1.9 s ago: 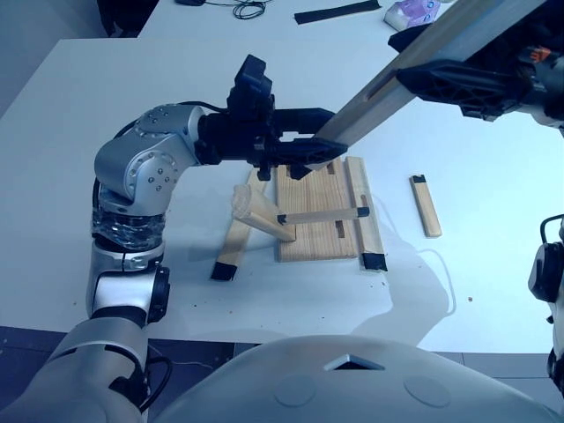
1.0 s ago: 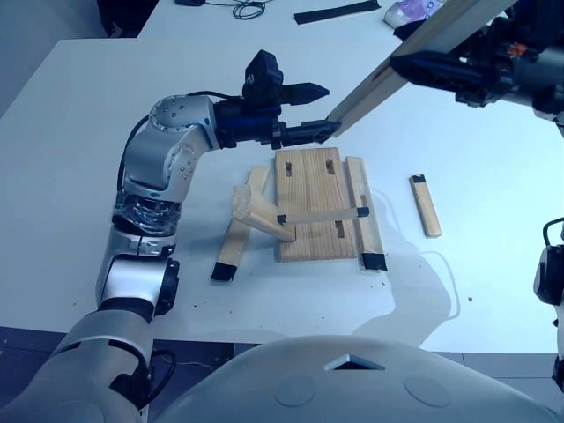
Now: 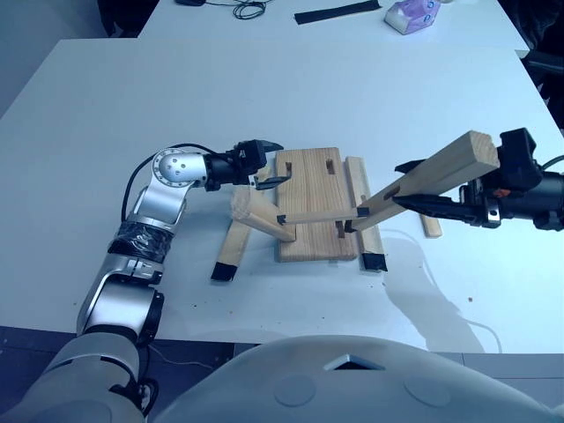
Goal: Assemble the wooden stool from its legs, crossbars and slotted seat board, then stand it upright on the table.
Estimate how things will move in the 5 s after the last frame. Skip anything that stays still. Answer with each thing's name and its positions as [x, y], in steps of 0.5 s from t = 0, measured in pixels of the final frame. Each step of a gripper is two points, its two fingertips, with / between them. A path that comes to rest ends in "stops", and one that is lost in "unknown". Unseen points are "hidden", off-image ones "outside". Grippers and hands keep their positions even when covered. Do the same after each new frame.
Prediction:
slotted wooden seat board: [313, 204] [314, 207] [315, 210] [316, 213] [316, 224] [321, 228] [321, 228] [321, 228] [321, 228] [318, 226] [310, 218]
wooden stool leg: [264, 217] [261, 218] [258, 219] [256, 220] [254, 240] [256, 244] [256, 244] [256, 244] [256, 239] [259, 235] [254, 225]
wooden crossbar with black ends: [323, 215] [321, 220] [319, 224] [316, 229] [317, 244] [321, 251] [321, 251] [321, 251] [321, 248] [321, 245] [314, 232]
wooden stool leg: [414, 186] [406, 199] [398, 213] [390, 226] [390, 240] [395, 247] [394, 248] [393, 247] [393, 248] [385, 249] [373, 231]
left gripper: [285, 147]/[291, 177] [290, 150]/[294, 180] [295, 152]/[297, 182] [300, 154]/[300, 185] [301, 169]/[300, 201] [252, 170]/[251, 204] [262, 219]/[256, 256] [269, 230]/[263, 270] [277, 220]/[273, 258] [283, 218]/[279, 256] [282, 209]/[280, 246]
right gripper: [394, 168]/[391, 199] [385, 182]/[383, 213] [376, 197]/[374, 227] [368, 211]/[366, 241] [367, 224]/[367, 256] [371, 229]/[370, 262] [371, 231]/[370, 263] [370, 230]/[369, 263] [369, 232]/[368, 264] [361, 232]/[360, 265] [349, 216]/[350, 248]

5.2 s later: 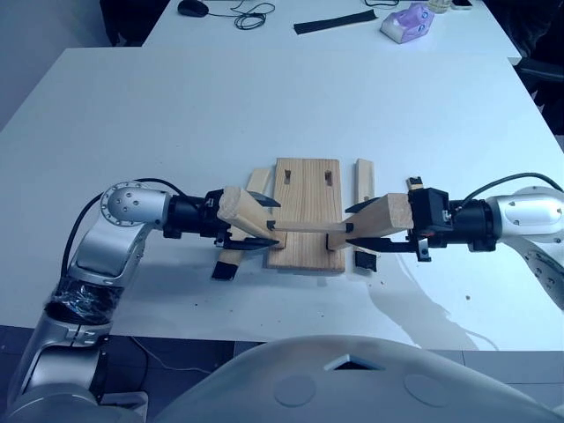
slotted wooden seat board: [307, 214] [309, 211] [312, 203] stops
wooden stool leg: [252, 220] [256, 211] [262, 209] [258, 205] [258, 205] [258, 205] [258, 205] [256, 204] [254, 201] stops
wooden crossbar with black ends: [311, 226] [310, 218] [317, 213] [315, 216] [315, 216] [315, 216] [315, 216] [312, 214] stops
wooden stool leg: [368, 224] [365, 218] [374, 211] [372, 218] [372, 218] [372, 218] [372, 218] [370, 217] [366, 216] stops
left gripper: [281, 205]/[280, 241] [283, 197]/[285, 232] [291, 207]/[293, 239] [256, 188]/[262, 226] [229, 141]/[244, 171] [201, 95]/[227, 115] [220, 105]/[244, 127] [228, 113]/[251, 135] [240, 123]/[261, 145] [253, 127]/[273, 152] [262, 137]/[280, 163]
right gripper: [345, 210]/[345, 241] [343, 207]/[342, 236] [348, 210]/[344, 241] [373, 207]/[364, 241] [403, 129]/[392, 159] [434, 50]/[420, 77] [356, 59]/[349, 98] [317, 95]/[304, 145] [319, 78]/[302, 124] outside outside

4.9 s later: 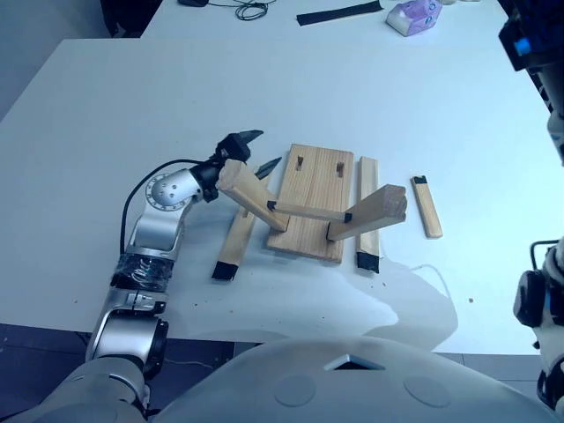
slotted wooden seat board: [314, 202] [314, 202] [314, 202] [314, 202] [314, 202] [314, 202] [314, 202] [315, 203] [323, 209] [328, 211] [328, 211]
wooden stool leg: [254, 199] [254, 199] [254, 199] [254, 199] [254, 199] [254, 199] [254, 199] [259, 204] [283, 223] [298, 228] [296, 228]
wooden crossbar with black ends: [309, 211] [309, 211] [309, 211] [309, 211] [309, 211] [309, 211] [309, 211] [315, 214] [338, 224] [352, 226] [352, 226]
wooden stool leg: [366, 215] [366, 215] [366, 215] [366, 215] [366, 215] [366, 215] [366, 215] [372, 216] [398, 219] [412, 216] [412, 215]
wooden stool leg: [241, 222] [241, 222] [229, 225] [223, 227] stops
wooden stool leg: [367, 213] [367, 213] [367, 213] [367, 213] [371, 213] [386, 214] [410, 222] stops
left gripper: [264, 131]/[282, 157] [258, 161]/[274, 187] [241, 177]/[255, 205] [234, 176]/[249, 206] [236, 176]/[251, 206] [240, 177]/[254, 208] [241, 178]/[253, 209] [268, 180]/[271, 213] [291, 189]/[290, 224] [294, 186]/[295, 220] [323, 137]/[330, 167]
right gripper: outside [364, 144]/[347, 162] [379, 180]/[365, 197] [381, 173]/[364, 191] [378, 155]/[359, 174] [385, 176]/[371, 197] [404, 187]/[389, 210] [377, 212]/[367, 239] [351, 254]/[349, 286] [352, 258]/[352, 289] [348, 274]/[350, 308]

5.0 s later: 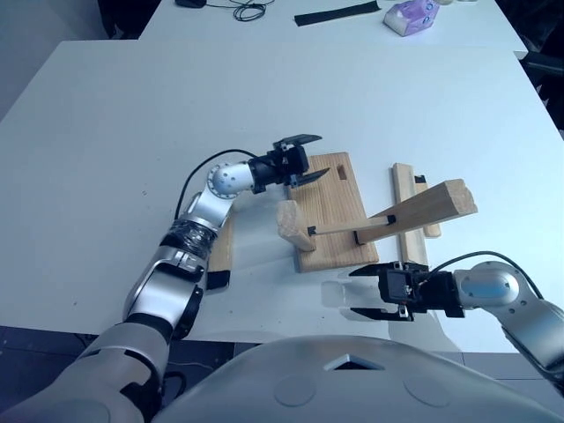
slotted wooden seat board: [328, 211] [318, 210] [301, 196] [294, 188] [291, 186] [291, 182] [290, 176] [292, 167] [291, 167] [299, 163] [311, 158]
wooden stool leg: [296, 228] [290, 227] [304, 211] [319, 197] [320, 190] [324, 186] [338, 169] [353, 145] [353, 142] [360, 120] [371, 89]
wooden crossbar with black ends: [352, 226] [344, 220] [341, 185] [343, 162] [341, 156] [340, 152] [340, 136] [341, 118] [340, 115] [338, 100] [337, 81]
wooden stool leg: [412, 215] [401, 204] [378, 157] [367, 129] [363, 121] [360, 118] [347, 104] [340, 87] [338, 84] [323, 75] [306, 63]
left gripper: [323, 137]/[330, 167] [308, 154]/[311, 183] [290, 156]/[293, 185] [291, 158]/[294, 188] [299, 162]/[302, 191] [304, 162]/[308, 191] [307, 163]/[311, 192] [304, 166]/[308, 195] [259, 109]/[269, 135] [250, 113]/[257, 138] [262, 142]/[265, 169]
right gripper: [348, 274]/[350, 308] [345, 261]/[345, 292] [346, 226]/[336, 250] [338, 211]/[326, 235] [318, 220]/[308, 248] [303, 220]/[294, 246] [315, 201]/[302, 223] [329, 188]/[314, 209] [321, 190]/[305, 212] [317, 196]/[302, 220] [327, 188]/[311, 211]

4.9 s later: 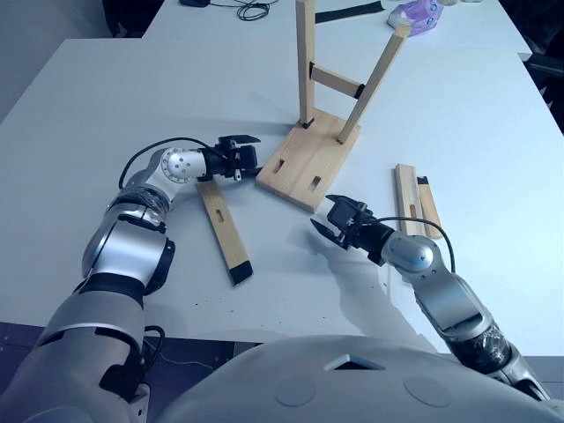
slotted wooden seat board: [310, 158] [316, 161] [321, 160] [322, 168] [320, 184] [315, 205] [310, 204] [302, 202] [296, 201] stops
wooden stool leg: [370, 90] [373, 86] [376, 84] [371, 88] [364, 98] [354, 115] [355, 117] [353, 118] [349, 118] stops
wooden crossbar with black ends: [337, 81] [338, 81] [341, 80] [335, 88] [325, 102] [313, 122] [313, 121] [311, 120] [308, 118] [307, 120] [305, 123]
wooden stool leg: [306, 63] [305, 65] [306, 67] [298, 76] [286, 93] [272, 115] [273, 111] [271, 108] [268, 105] [267, 106] [264, 108]
left gripper: [261, 140]/[264, 167] [269, 150]/[271, 177] [276, 149]/[281, 175] [280, 160]/[284, 188] [282, 180]/[285, 209] [276, 183]/[281, 211] [254, 69]/[276, 79] [244, 0]/[277, 0] [250, 0]/[284, 0] [263, 0]/[296, 0] [293, 0]/[321, 0]
right gripper: [325, 196]/[310, 219] [334, 159]/[315, 180] [383, 137]/[360, 152] [377, 158]/[357, 177] [372, 179]/[356, 201] [368, 195]/[353, 217] [360, 192]/[345, 214] [351, 189]/[336, 211] [344, 188]/[330, 210] stops

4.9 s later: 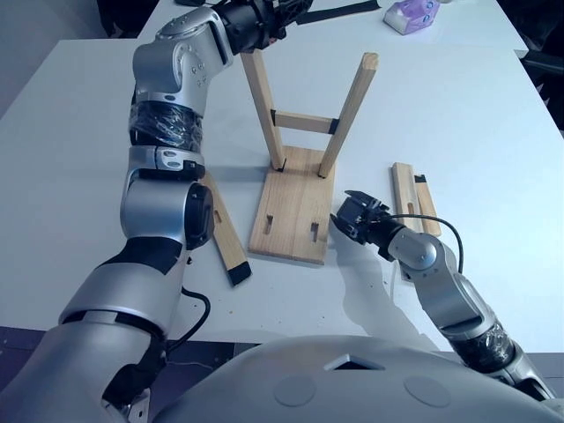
slotted wooden seat board: [295, 204] [294, 204] [294, 204] [295, 204] [299, 203] [309, 202] stops
left gripper: [293, 0]/[321, 0] outside [233, 134]/[242, 159] [249, 168]/[251, 192] [263, 193]/[261, 218] [274, 207]/[272, 233] [261, 218]/[259, 244] [248, 229]/[246, 255] [244, 222]/[244, 249] [260, 180]/[266, 207] [269, 155]/[279, 182]
right gripper: [345, 191]/[330, 213] [357, 189]/[340, 211] [389, 164]/[368, 189] [389, 167]/[368, 192] [396, 168]/[375, 193] [416, 165]/[392, 189] [432, 176]/[407, 197] [447, 186]/[422, 206] [459, 198]/[432, 215] [456, 205]/[427, 221] [454, 210]/[423, 225]

